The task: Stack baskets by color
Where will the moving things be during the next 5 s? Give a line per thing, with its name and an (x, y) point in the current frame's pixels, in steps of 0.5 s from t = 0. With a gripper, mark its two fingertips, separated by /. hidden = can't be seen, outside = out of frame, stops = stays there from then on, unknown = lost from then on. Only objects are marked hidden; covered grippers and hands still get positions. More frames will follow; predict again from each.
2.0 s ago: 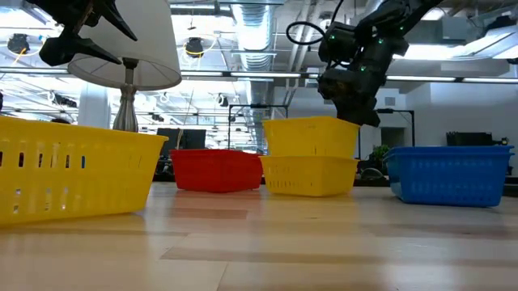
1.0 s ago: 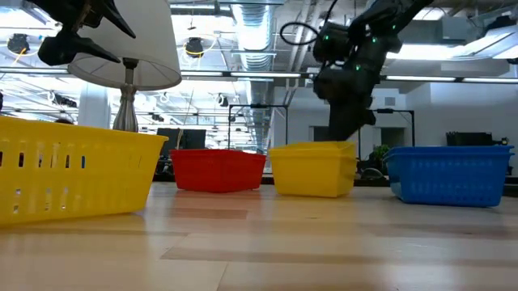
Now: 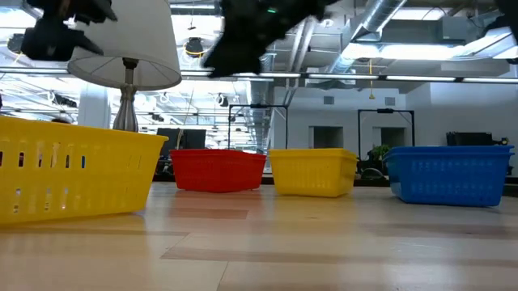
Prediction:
robot's left gripper: (104, 53)/(115, 24) outside outside outside outside outside outside outside (119, 39)/(127, 14) (97, 94)/(112, 78) (99, 123)/(118, 116)
robot's right gripper: (202, 65)/(209, 76) (138, 76)/(149, 85) (137, 64)/(149, 76) (134, 58)/(146, 71) (136, 57)/(148, 69) (136, 58)/(148, 69) (136, 58)/(148, 69) (131, 83)/(142, 91) (138, 91)/(147, 97) (219, 39)/(223, 48) outside

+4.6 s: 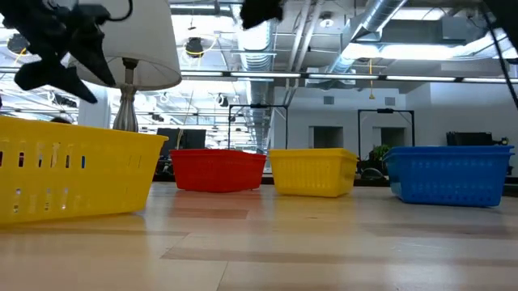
red plastic basket: (219, 170) (219, 170) (219, 170) (219, 170) (219, 170) (219, 170) (219, 170) (228, 170) (243, 171) (258, 171) (261, 171)
blue plastic basket: hidden hidden hidden hidden (155, 172) (155, 172) (155, 172) (153, 154) (150, 124) (146, 93) (240, 31)
robot's left gripper: (98, 101)/(114, 88) (102, 128)/(122, 122) (112, 166)/(133, 164) (158, 159)/(180, 138) (224, 70)/(235, 32) outside outside outside outside stops
robot's right gripper: (237, 20)/(240, 30) outside outside outside outside (242, 11)/(247, 24) (183, 90)/(183, 92) (165, 144)/(162, 141) (179, 177)/(176, 174) (165, 129)/(165, 129) (233, 19)/(233, 19)

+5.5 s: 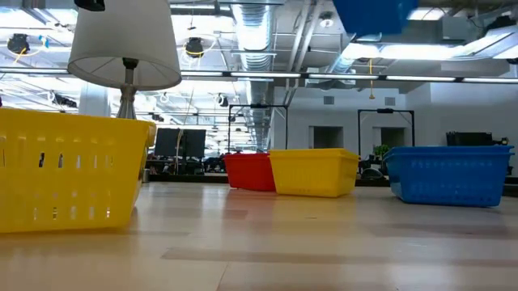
blue plastic basket: (373, 3) (443, 31) (441, 64) (442, 87) (439, 89) (445, 92) (443, 107) (436, 122) (439, 122) (440, 122) (444, 123)
robot's right gripper: outside (435, 14)/(435, 14) (436, 59)/(436, 59) (449, 93)/(449, 93) (446, 94)/(446, 94) (454, 86)/(454, 86) (458, 109)/(457, 109) (452, 124)/(452, 124) (450, 126)/(449, 126) (450, 126)/(449, 126) (456, 128)/(455, 128)

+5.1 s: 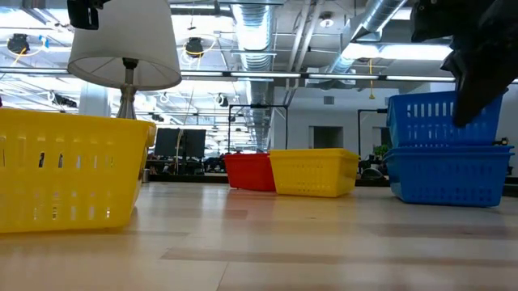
blue plastic basket: (444, 123) (444, 123) (444, 123) (446, 124) (449, 126) (452, 127) (451, 144) (450, 161) (450, 168) stops
robot's right gripper: (456, 128)/(455, 128) (456, 128)/(455, 128) (456, 128)/(455, 128) (459, 127)/(457, 127) (461, 128)/(459, 128) (466, 129)/(463, 129) (468, 130)/(462, 129) (462, 106)/(454, 110) (309, 68)/(316, 76) (228, 54)/(234, 64) (131, 52)/(142, 67)

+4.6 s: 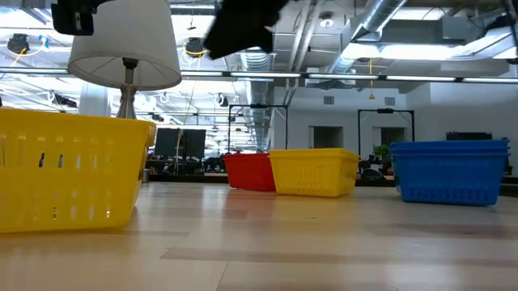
yellow plastic basket: (65, 171) (65, 171) (65, 171) (99, 131) (89, 120) (188, 55) (299, 55) (319, 93) (320, 127) (322, 159) (322, 165)
robot's left gripper: outside outside outside outside outside outside outside outside outside outside (62, 60)/(73, 24)
robot's right gripper: (207, 49)/(214, 59) (118, 58)/(131, 77) (121, 118)/(132, 127) (130, 164)/(139, 166) (144, 163)/(144, 163) (218, 73)/(218, 73) (330, 52)/(330, 52) (349, 100)/(349, 100) (333, 143)/(333, 143) (345, 149)/(347, 152) (326, 80)/(333, 92)

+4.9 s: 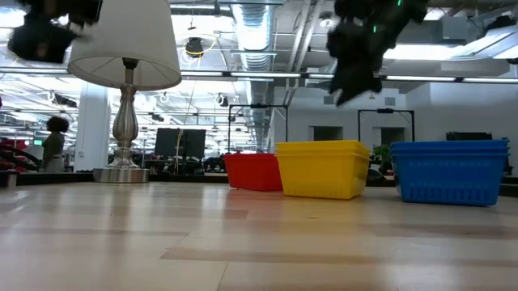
red plastic basket: hidden hidden hidden hidden (191, 173) (236, 174) (236, 174) (242, 174) (257, 175) (246, 38) (274, 74)
robot's left gripper: (96, 39)/(103, 3) outside outside outside (177, 162)/(183, 155) (228, 78)/(233, 59) outside outside outside outside outside
robot's right gripper: (328, 97)/(336, 109) (337, 57)/(342, 70) (339, 63)/(343, 75) (340, 62)/(344, 74) (339, 63)/(343, 75) (311, 63)/(314, 78) (219, 77)/(217, 87) (217, 149)/(210, 152) (229, 173)/(228, 173) (250, 63)/(250, 63) (288, 80)/(288, 80)

